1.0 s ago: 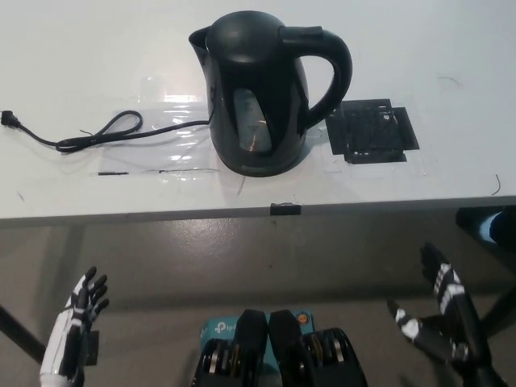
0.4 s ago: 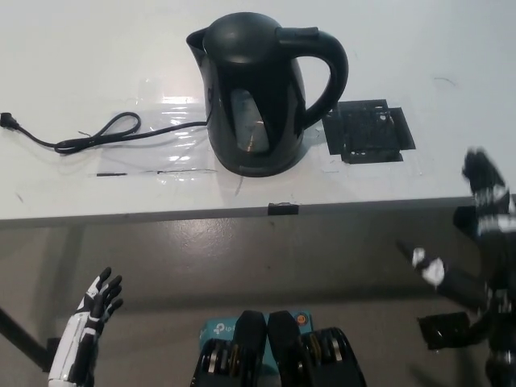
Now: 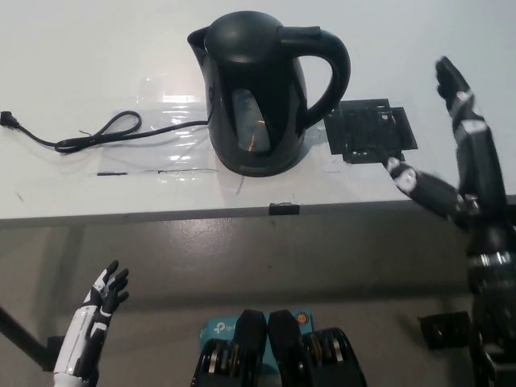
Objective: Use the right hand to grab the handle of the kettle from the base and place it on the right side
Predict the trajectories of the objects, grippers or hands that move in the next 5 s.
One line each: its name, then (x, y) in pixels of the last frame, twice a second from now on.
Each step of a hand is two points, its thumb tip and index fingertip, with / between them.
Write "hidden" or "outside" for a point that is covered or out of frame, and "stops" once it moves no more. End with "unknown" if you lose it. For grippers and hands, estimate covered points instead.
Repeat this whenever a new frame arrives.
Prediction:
black electric kettle: (264, 91) (264, 91) (264, 91) (264, 91) (264, 91) (264, 91) (264, 89) (266, 80) (271, 57) (311, 17) (365, 16)
left robot hand: (112, 289)/(116, 262) (122, 293)/(123, 264) (127, 296)/(127, 265) (129, 294)/(129, 263) (130, 293)/(130, 261) (130, 292)/(131, 261) (129, 290)/(130, 259) (126, 288)/(131, 257) (120, 286)/(130, 255) (114, 289)/(126, 260) (111, 292)/(121, 263)
right robot hand: (376, 148)/(443, 58) (338, 92)/(373, 27) (329, 91)/(360, 24) (323, 69)/(355, 1) (319, 68)/(348, 1) (311, 66)/(337, 0) (314, 61)/(333, 9) (329, 45)/(337, 20) (328, 25)/(336, 6) (367, 0)/(379, 0) (427, 0)/(441, 0)

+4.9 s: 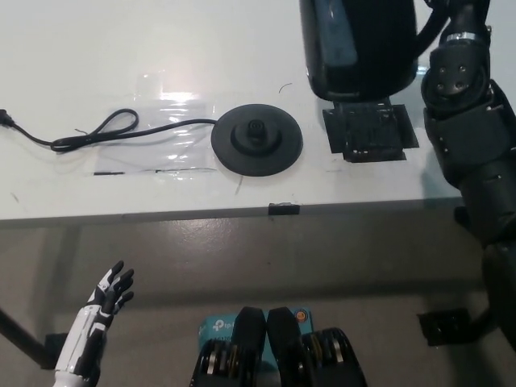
black electric kettle: (364, 6) (372, 56) (367, 70) (362, 72) (360, 84) stops
left robot hand: (111, 291)/(122, 262) (108, 295)/(119, 265) (104, 298)/(118, 268) (94, 295)/(115, 268) (91, 296)/(114, 269) (93, 297)/(113, 269) (97, 294)/(111, 266) (94, 278)/(113, 250) (96, 248)/(118, 222) (99, 227)/(122, 203) (106, 239)/(128, 216)
right robot hand: (429, 0)/(442, 0) (422, 2)/(437, 0) (417, 16)/(436, 0) (414, 31)/(436, 3) (412, 71)/(436, 20) (419, 85)/(442, 40) (480, 50)/(495, 11) (495, 88)/(514, 32) (446, 210)/(514, 123) (402, 292)/(446, 206) (383, 306)/(435, 231)

